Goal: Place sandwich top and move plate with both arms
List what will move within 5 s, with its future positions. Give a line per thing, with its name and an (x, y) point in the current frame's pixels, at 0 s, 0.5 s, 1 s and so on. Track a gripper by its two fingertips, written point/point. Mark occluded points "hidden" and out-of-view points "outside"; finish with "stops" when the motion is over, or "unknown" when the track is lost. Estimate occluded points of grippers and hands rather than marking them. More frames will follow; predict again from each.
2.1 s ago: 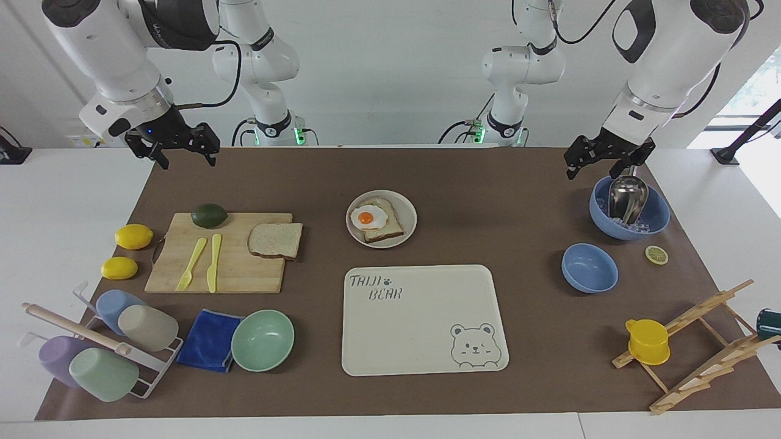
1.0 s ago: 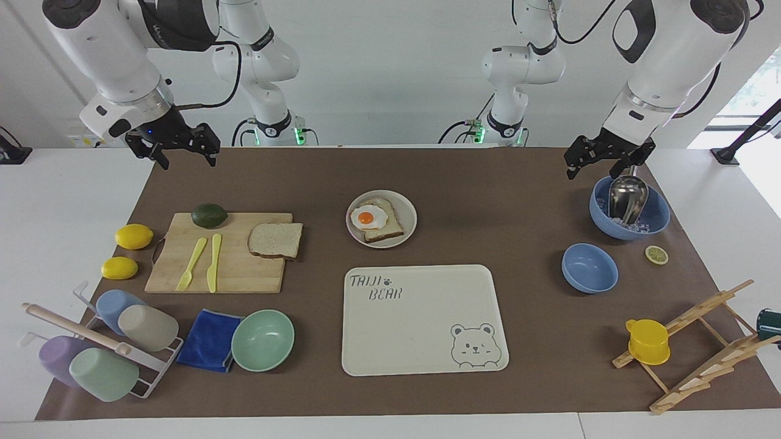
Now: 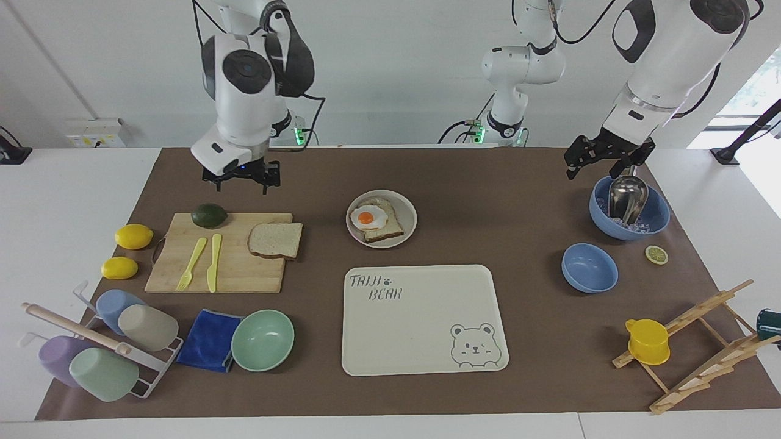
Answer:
plain bread slice: (276, 240) (276, 240) (276, 240) (275, 240) (275, 240) (274, 240) (272, 240) (266, 239) (270, 232) (298, 216) (340, 197)
robot's right gripper: (220, 188)/(262, 191) (237, 225)/(275, 228) (254, 233)/(287, 238) (265, 235)/(297, 240) (273, 237)/(305, 242) (275, 238)/(305, 242) (274, 239)/(300, 242) (285, 240)/(289, 241) (291, 220)/(293, 221) (311, 187)/(314, 187) (358, 180)/(361, 180)

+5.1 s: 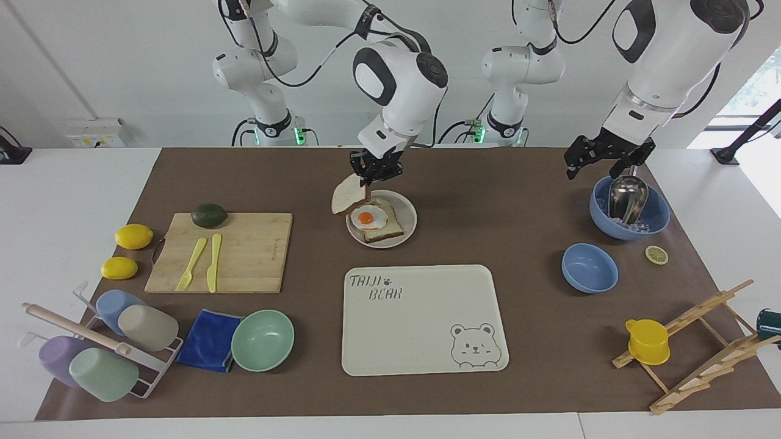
plain bread slice: (349, 193) (358, 202) (366, 210) (369, 214) stops
robot's left gripper: (573, 176)/(612, 175) (573, 176)/(612, 175) (573, 176)/(612, 175) (574, 176)/(614, 175) (580, 176)/(619, 174) (577, 181)/(615, 178) (519, 204)/(554, 201) (454, 232)/(486, 232) (429, 226)/(461, 228) (417, 219)/(446, 223) (410, 223)/(435, 227)
robot's right gripper: (362, 184)/(365, 185) (371, 194)/(374, 195) (381, 204)/(384, 204) (385, 210)/(388, 210) (380, 206)/(405, 207) (351, 203)/(386, 208) (262, 178)/(300, 187) (186, 166)/(227, 171) (153, 178)/(196, 177) (168, 181)/(209, 180) (168, 179)/(209, 178)

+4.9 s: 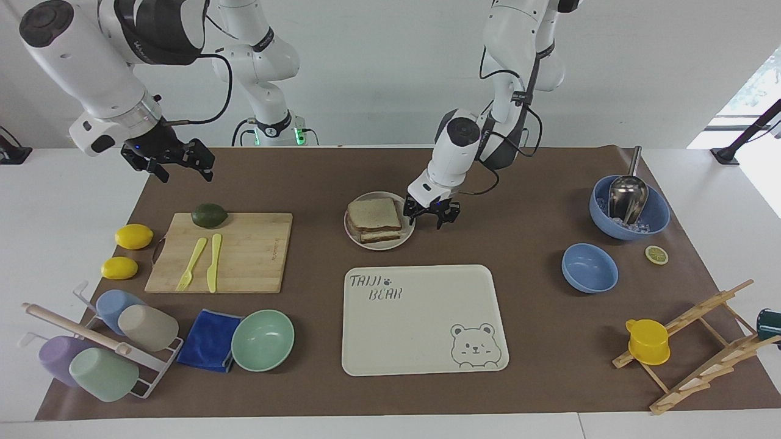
plain bread slice: (373, 215) (374, 215) (376, 216) (378, 218) (385, 225) (411, 244) (422, 284) (422, 298) stops
round white plate: (379, 221) (379, 221) (380, 222) (382, 224) (391, 229) (417, 248) (427, 289) (428, 304) stops
bread slice with fried egg: (377, 222) (377, 222) (378, 223) (381, 227) (389, 233) (415, 254) (427, 295) (427, 309) stops
robot's left gripper: (411, 222)/(436, 226) (410, 226)/(429, 228) (410, 225)/(417, 226) (413, 225)/(414, 225) (429, 226)/(430, 226) (458, 244)/(459, 244) (469, 289)/(471, 289) (468, 303)/(469, 303) (464, 304)/(466, 304) (470, 306)/(492, 306) (547, 266)/(581, 263)

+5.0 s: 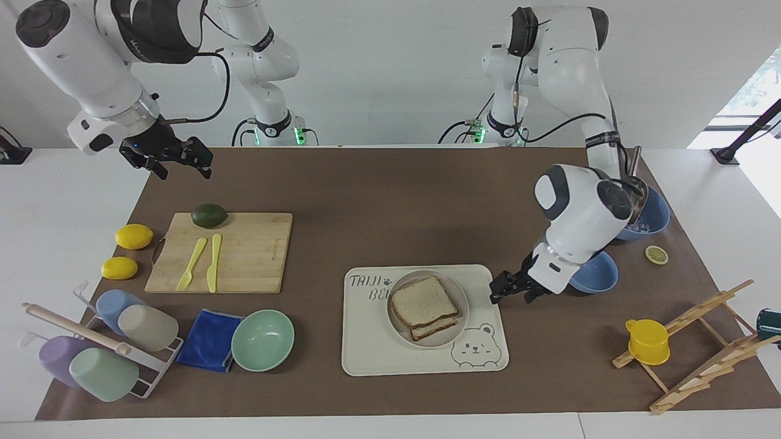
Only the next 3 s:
robot's left gripper: (542, 271)/(576, 268) (567, 219)/(604, 216) (577, 166)/(615, 165) (563, 154)/(604, 152) stops

